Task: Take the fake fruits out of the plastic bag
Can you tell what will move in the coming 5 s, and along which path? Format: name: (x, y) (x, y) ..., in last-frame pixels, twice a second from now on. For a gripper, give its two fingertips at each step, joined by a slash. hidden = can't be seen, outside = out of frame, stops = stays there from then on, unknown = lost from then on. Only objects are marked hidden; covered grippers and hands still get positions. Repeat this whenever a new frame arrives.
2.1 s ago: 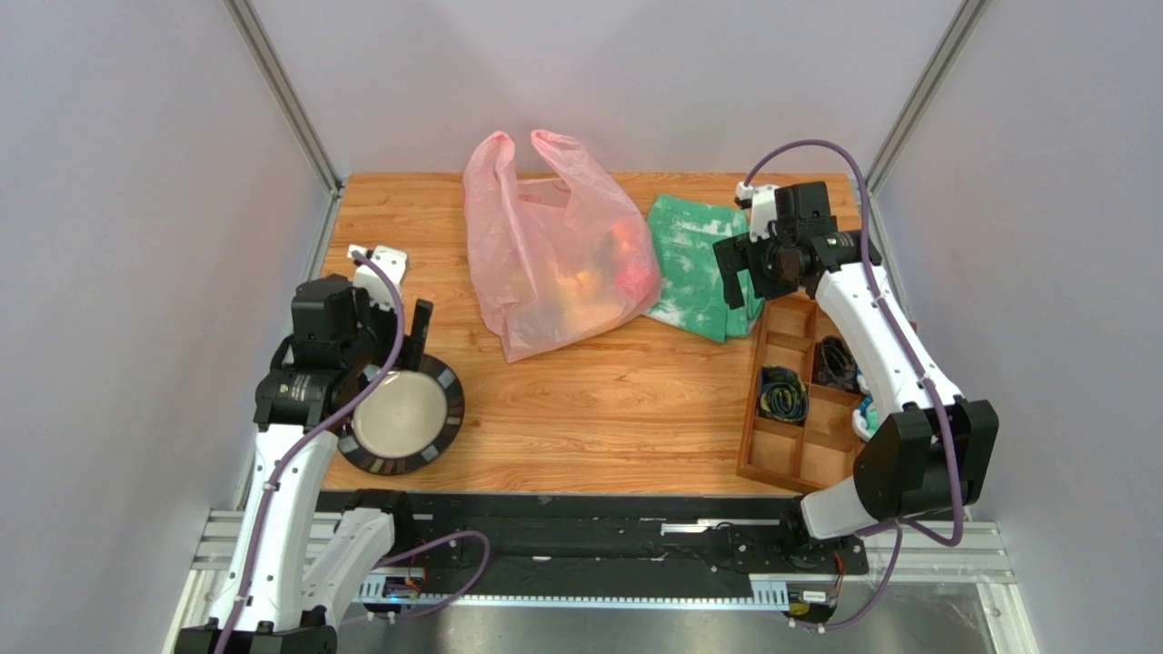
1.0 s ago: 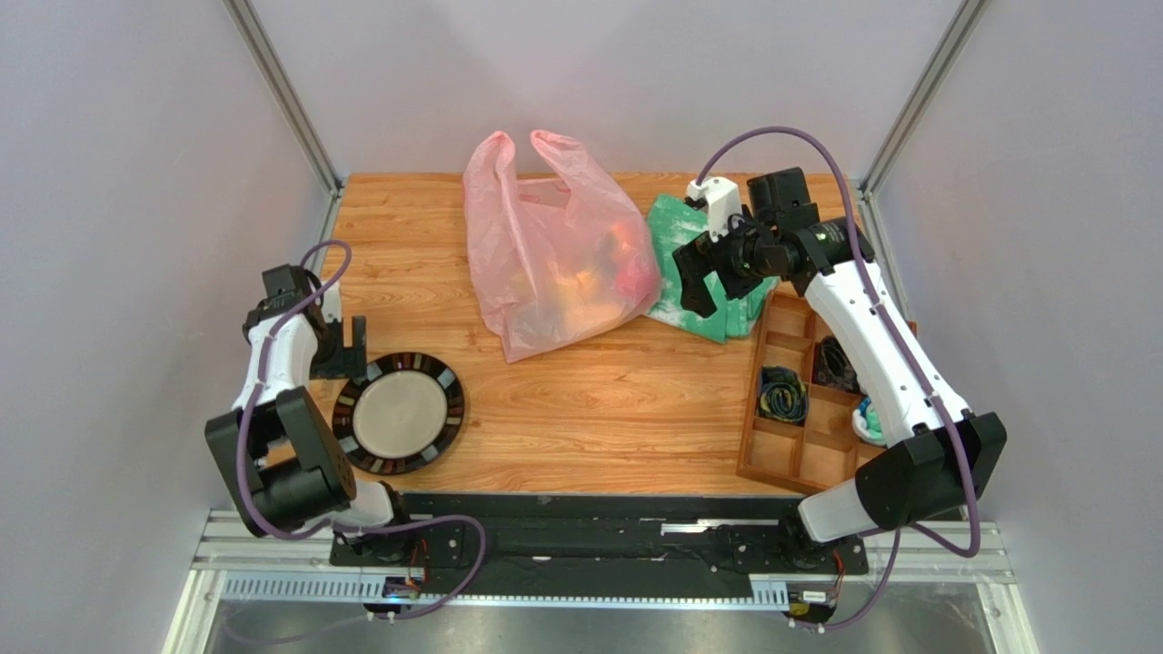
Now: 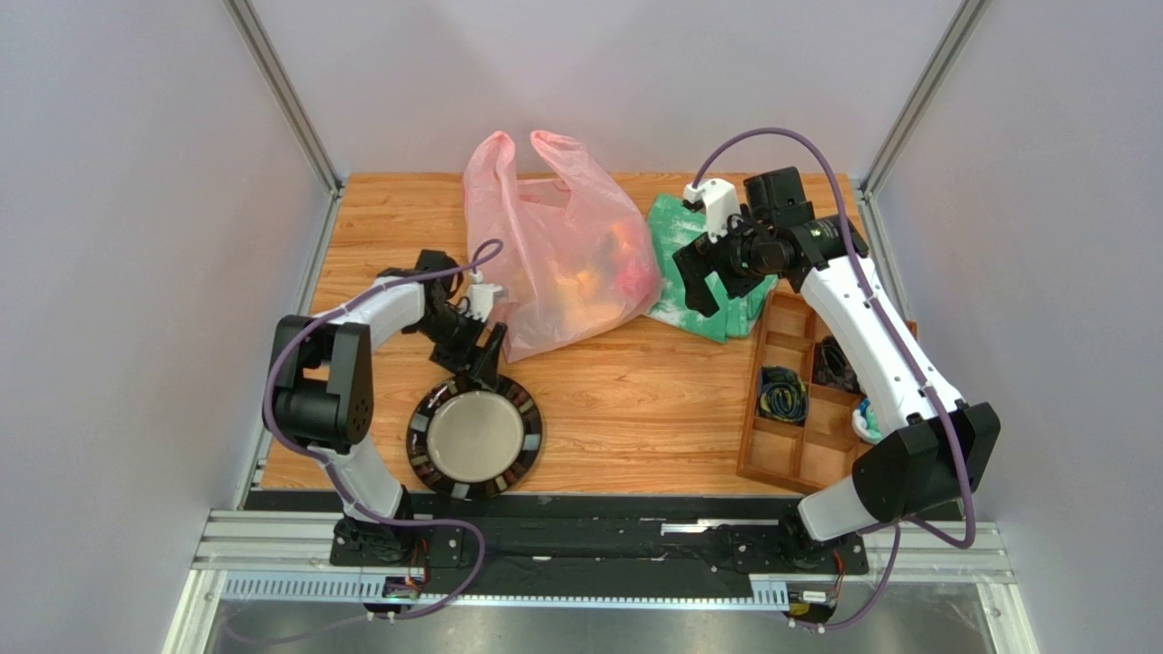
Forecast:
pink plastic bag: (558, 251) (558, 251) (557, 249) (543, 217) (518, 177) (528, 285) (533, 301) stops
red apple: (632, 280) (632, 280) (632, 279) (629, 278) hidden hidden (563, 308) (564, 306) (565, 306) (565, 307) hidden
yellow banana bunch: (581, 287) (581, 287) (582, 287) (583, 285) hidden (536, 262) hidden hidden hidden (517, 284) (512, 286)
red-orange mango: (620, 238) (620, 238) (619, 238) (618, 238) hidden (534, 253) hidden hidden hidden hidden hidden
robot's left gripper: (467, 376)/(495, 387) (457, 254)/(496, 274) (484, 180)/(523, 179) (495, 149)/(495, 149) (442, 133)/(442, 133) (449, 313)/(471, 313) (467, 303)/(497, 315) (525, 350)/(554, 381) (543, 369)/(543, 369) (483, 314)/(483, 314) (465, 322)/(465, 322)
robot's right gripper: (690, 304)/(731, 272) (662, 224)/(705, 193) (580, 189)/(618, 154) (594, 142)/(595, 142) (594, 109)/(595, 108) (616, 294)/(644, 267) (582, 286)/(600, 263) (608, 263)/(636, 241) (622, 271)/(652, 246) (551, 281)/(563, 266) (568, 361)/(578, 352)

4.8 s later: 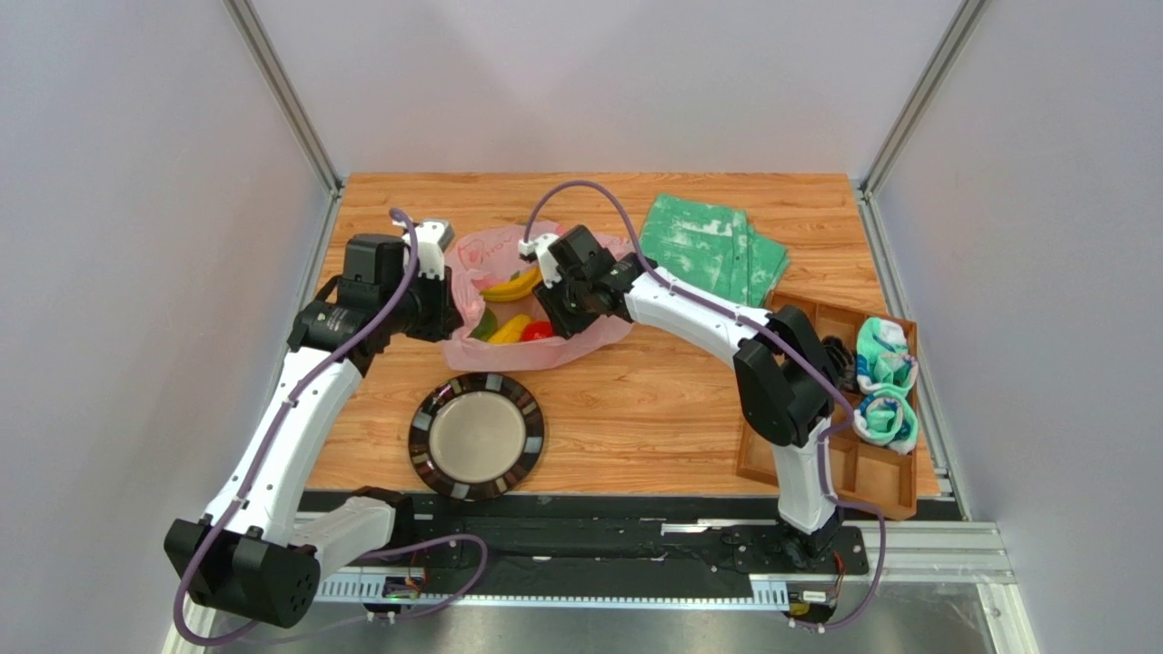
red tomato: (538, 338) (538, 349) (538, 349) (536, 353) (526, 356) (503, 399) (465, 437) (452, 443) stops
robot's left gripper: (463, 320)/(463, 320) (472, 327)/(472, 327) (475, 331)/(475, 331) (474, 328)/(474, 328) (467, 322)/(467, 322) (471, 278)/(471, 278) (460, 268)/(460, 268) (458, 277)/(458, 277) (468, 291)/(468, 291) (475, 325)/(475, 325) (479, 365)/(479, 365)
robot's right gripper: (556, 331)/(565, 324) (543, 338)/(571, 315) (522, 345)/(557, 318) (526, 357)/(550, 335) (533, 315)/(555, 288) (513, 420)/(514, 382) (462, 452)/(460, 417) (490, 415)/(496, 359) (542, 328)/(558, 300) (541, 324)/(580, 293) (535, 319)/(579, 297)

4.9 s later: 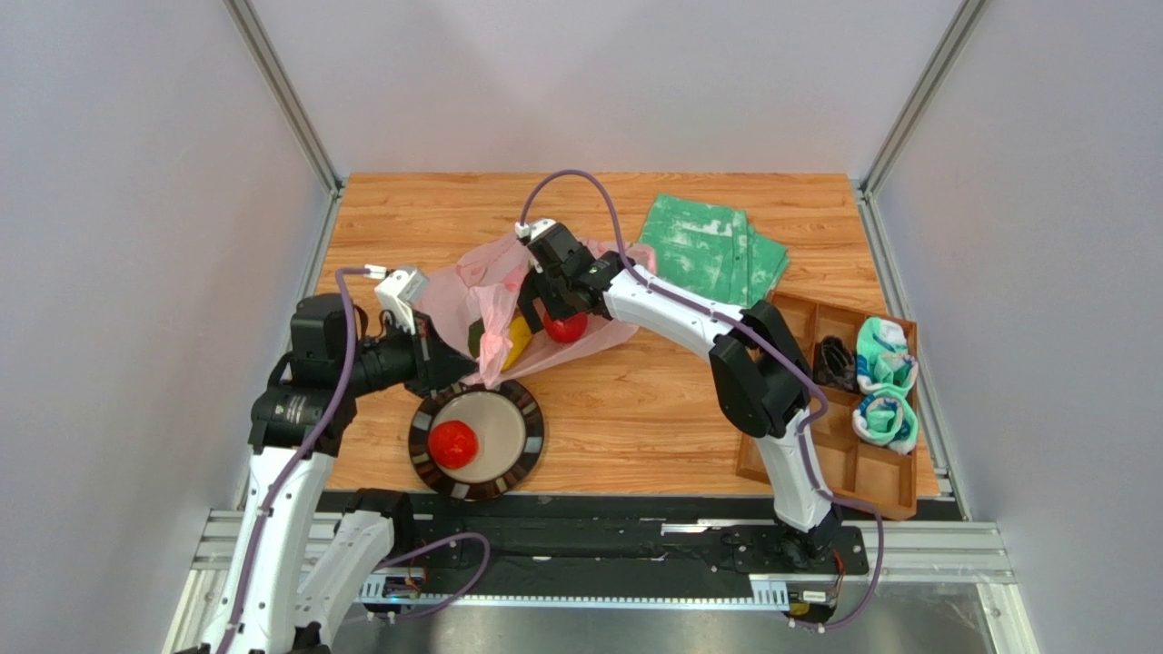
pink plastic bag: (529, 307) (529, 312) (533, 311) (524, 300) (531, 287) (536, 288) (536, 290) (536, 289) (536, 300) (536, 302) (518, 253)
red tomato: (453, 443) (453, 443) (453, 443) (453, 443) (453, 443) (453, 443) (470, 457) stops
red apple: (565, 323) (564, 330) (568, 317) (517, 359) hidden hidden (465, 401) (468, 405) (479, 397) stops
robot's left gripper: (479, 363)/(479, 363) (482, 369)/(482, 369) (481, 331)/(481, 331) (490, 265)/(490, 265) (480, 241)/(480, 241) (478, 254)/(478, 254) (479, 259)/(479, 259) (479, 258)/(479, 258) (475, 279)/(475, 279) (455, 303)/(455, 303) (469, 143)/(469, 143)
robot's right gripper: (535, 319)/(579, 297) (539, 326)/(582, 308) (553, 316)/(579, 302) (511, 345)/(522, 310) (477, 418)/(477, 382) (465, 407)/(468, 372) (452, 425)/(456, 372) (450, 403)/(458, 348) (557, 271)/(589, 223) (615, 264)/(640, 237) (607, 168)/(608, 168)

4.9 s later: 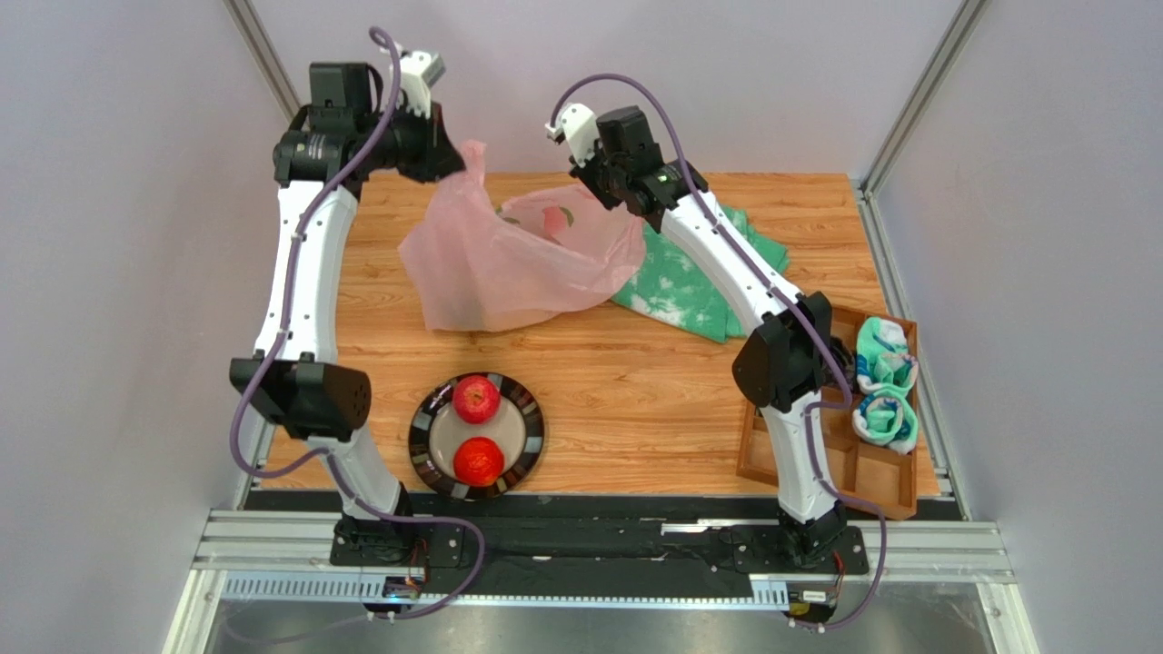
pink plastic bag: (514, 253) (545, 260) (558, 256) (553, 253) (532, 317) (534, 326) (535, 324) (535, 322) (534, 322) (532, 311) (528, 299)
oblong yellow fruit: hidden hidden hidden hidden (531, 329) (541, 336) hidden hidden hidden (552, 289) (539, 309)
yellow banana bunch: hidden hidden (553, 252) (536, 283) (534, 301) (526, 304) (522, 306) (521, 307) (521, 307) (524, 303) (525, 297)
red-orange mango: hidden hidden (549, 238) (537, 267) (520, 279) hidden hidden hidden (521, 278) stops
robot's left gripper: (466, 163)/(466, 163) (496, 230)/(496, 230) (502, 299)/(502, 299) (491, 276)/(491, 276) (482, 301)/(482, 301) (476, 316)/(476, 316) (474, 294)/(474, 294) (473, 294)/(473, 294) (475, 297)/(475, 297) (473, 294)/(473, 294) (474, 280)/(474, 280)
robot's right gripper: (605, 182)/(606, 181) (687, 213)/(688, 212) (612, 261)/(636, 229) (551, 284)/(568, 263) (568, 423)/(581, 400) (520, 345)/(538, 323) (524, 353)/(546, 330) (524, 350)/(555, 319) (531, 351)/(555, 327) (543, 341)/(557, 327) (556, 318)/(569, 300)

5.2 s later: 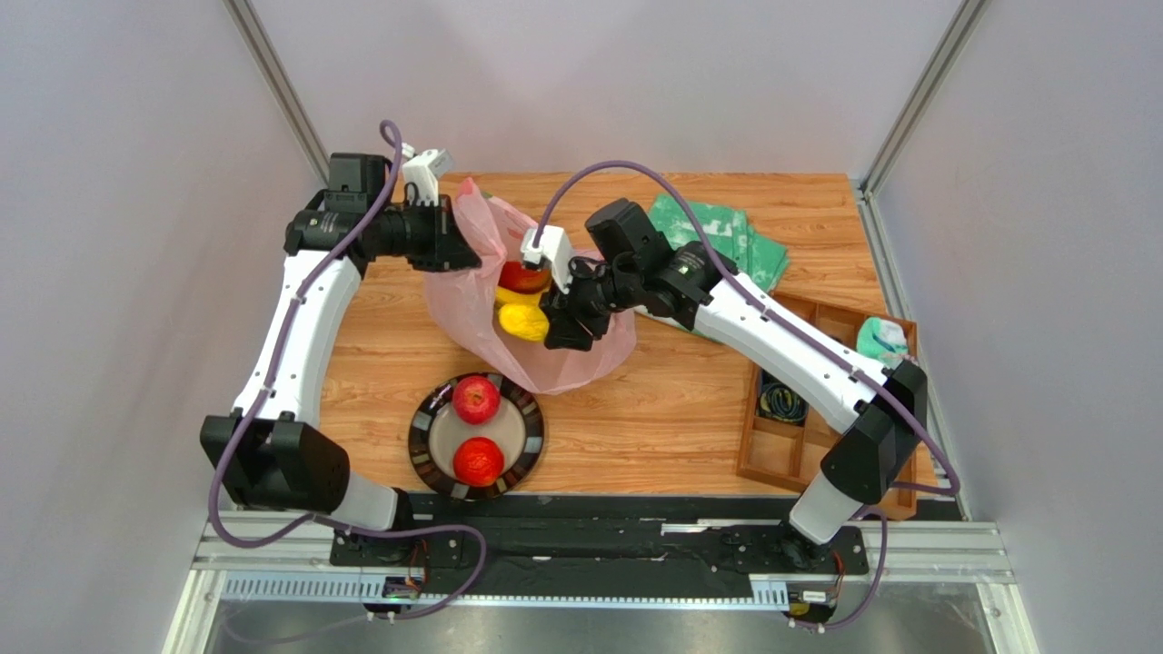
pink plastic bag: (527, 296) (521, 283) (523, 279) (525, 283) (525, 285) (525, 285) (525, 285) (525, 287) (537, 302) (538, 319) (535, 323)
oblong yellow fruit: (529, 323) (461, 378) (440, 434) hidden (432, 454) (431, 454) hidden (443, 441) stops
robot's left gripper: (481, 262)/(481, 262) (469, 219)/(469, 219) (461, 239)/(461, 239) (451, 253)/(451, 253) (444, 262)/(444, 262) (440, 262)/(440, 262) (438, 262)/(438, 262) (440, 260)/(440, 260) (446, 277)/(446, 277) (452, 320)/(452, 320) (462, 354)/(462, 354)
robot's right gripper: (548, 343)/(554, 321) (484, 402)/(475, 376) (467, 427)/(449, 408) (441, 432)/(421, 419) (438, 433)/(418, 421) (446, 434)/(421, 420) (454, 422)/(427, 406) (471, 355)/(455, 327) (509, 278)/(514, 266) (510, 299)/(534, 286) (513, 284)/(537, 286)

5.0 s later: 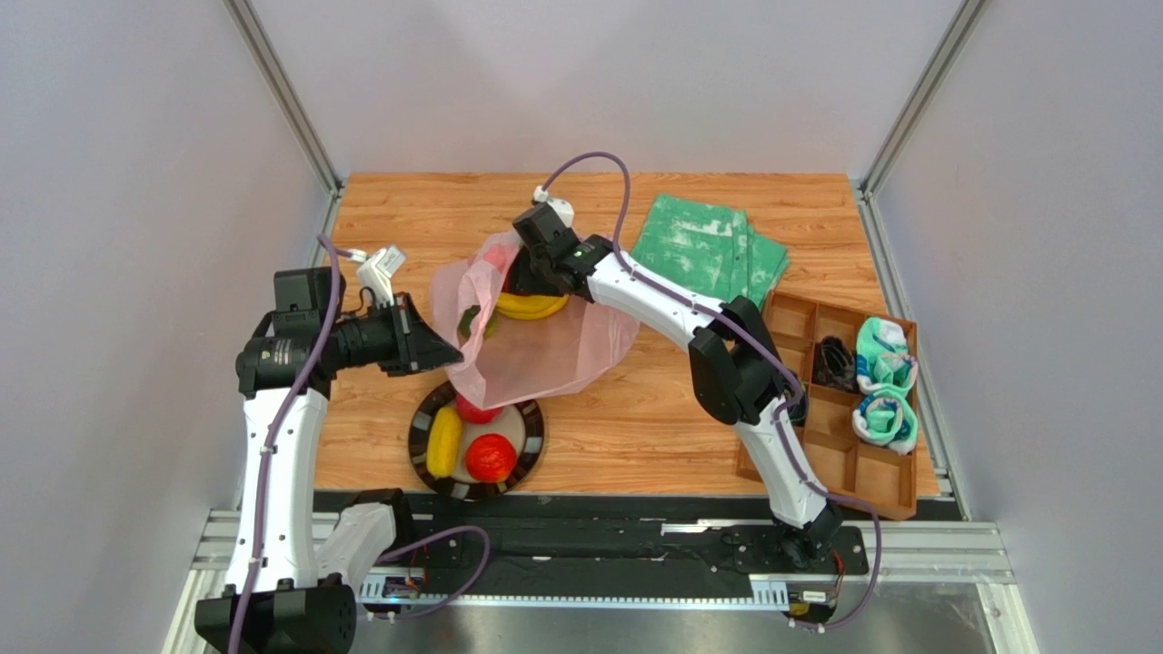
yellow banana bunch: (531, 303) (534, 321) (549, 341) (548, 342) (547, 342) (540, 337) (527, 333) (512, 334) stops
robot's right gripper: (513, 283)/(538, 286) (519, 295)/(547, 301) (531, 304)/(555, 306) (555, 307)/(579, 306) (567, 314)/(590, 310) (564, 292)/(586, 282) (554, 302)/(579, 291) (541, 323)/(553, 318) (540, 313)/(562, 307) (483, 330)/(517, 331) (504, 322)/(534, 327)

